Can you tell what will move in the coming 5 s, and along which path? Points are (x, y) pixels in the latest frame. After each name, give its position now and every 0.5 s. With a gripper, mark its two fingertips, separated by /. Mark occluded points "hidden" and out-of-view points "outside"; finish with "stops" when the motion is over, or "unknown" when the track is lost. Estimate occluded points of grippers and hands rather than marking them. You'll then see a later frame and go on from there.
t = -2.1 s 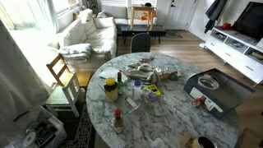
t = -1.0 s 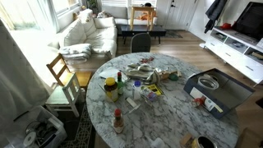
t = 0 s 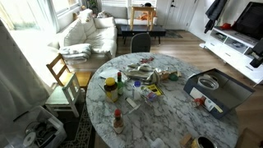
gripper: outside/(253, 66) outside/(242, 61) (249, 67)/(229, 65) (248, 66)/(229, 65) (240, 72)/(226, 72) (226, 76)/(214, 77) (220, 76)/(209, 76) (221, 78)/(212, 78) (219, 82)/(214, 82) (215, 81)/(213, 81) (216, 80)/(215, 80)

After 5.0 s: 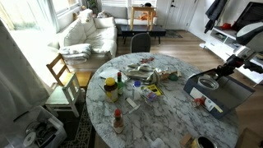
metal can with blue-and-white label: (207, 86) (207, 86) (207, 86) (207, 86) (206, 85) (206, 84) (203, 80) (200, 77) (196, 76) (193, 81) (190, 86)
clear plastic tub: (206, 87) (206, 87) (206, 87) (206, 87) (205, 86) (205, 85) (202, 81) (199, 78) (196, 78) (193, 82) (191, 87)
gripper: (216, 80)/(215, 80) (217, 80)/(214, 80) (219, 81)/(212, 80) (215, 83)/(212, 82) (216, 82)/(213, 81) (214, 81)/(214, 81) (218, 70)/(218, 70) (218, 59)/(217, 59) (207, 63)/(206, 63) (207, 64)/(207, 64) (194, 74)/(193, 74)

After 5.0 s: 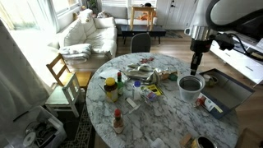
metal can with blue-and-white label: (190, 86) (185, 86) (181, 84) (180, 86) (176, 88) (176, 87) (179, 85) (181, 84) (181, 81) (181, 82) (181, 85)
clear plastic tub: (191, 87) (185, 87) (181, 84) (180, 86) (176, 88) (177, 86) (180, 84) (182, 83) (183, 80) (182, 80) (182, 84)
gripper: (194, 74)/(193, 74) (185, 74)/(185, 75) (181, 73)/(181, 73) (179, 77)/(179, 78) (173, 81)/(174, 81) (171, 77)/(171, 78) (170, 78)/(170, 79) (173, 78)/(174, 78) (172, 76)/(172, 76) (171, 78)/(171, 78) (171, 81)/(171, 81)

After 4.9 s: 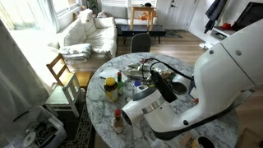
metal can with blue-and-white label: (181, 84) (180, 87) (181, 88) (181, 83) (176, 82) (173, 87) (171, 90) (169, 90) (168, 89) (167, 89) (167, 90)
clear plastic tub: (182, 83) (182, 86) (183, 85) (184, 78) (179, 79) (176, 85) (175, 90) stops
gripper: (171, 81)/(171, 81) (172, 80)/(172, 81) (173, 80)/(173, 80) (174, 73)/(174, 74) (168, 76)/(168, 77) (166, 84)/(167, 85) (164, 84)/(166, 87) (165, 79)/(172, 89) (165, 73)/(172, 86) (161, 77)/(166, 91) (161, 84)/(162, 97)

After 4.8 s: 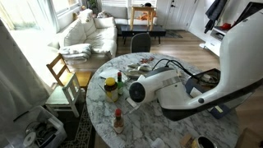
metal can with blue-and-white label: (167, 90) (166, 91) (165, 92) (164, 92) (162, 92) (159, 91) (157, 90) (157, 90) (152, 88) (156, 89) (160, 91)
gripper: (160, 81)/(163, 95) (162, 88)/(163, 97) (162, 92)/(162, 94) (163, 88)/(163, 89) (160, 84)/(160, 85) (159, 81)/(159, 82) (157, 82)/(156, 83) (157, 83)/(156, 84) (152, 81)/(152, 82) (157, 89)/(156, 90) (162, 85)/(162, 85)

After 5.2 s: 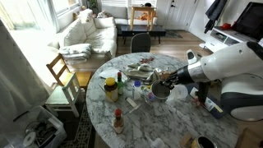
metal can with blue-and-white label: (161, 91) (178, 75) (195, 62) (205, 66) (210, 69) (211, 73) (209, 76) (206, 77) (203, 78) (200, 80) (198, 82)
gripper: (161, 84)/(161, 84) (173, 74)/(173, 75) (200, 53)/(199, 53) (214, 59)/(213, 59) (213, 59)/(213, 59) (216, 67)/(215, 67) (214, 70)/(213, 70) (211, 72)/(210, 72) (208, 74)/(208, 74) (206, 77)/(205, 77) (203, 80)/(202, 79)

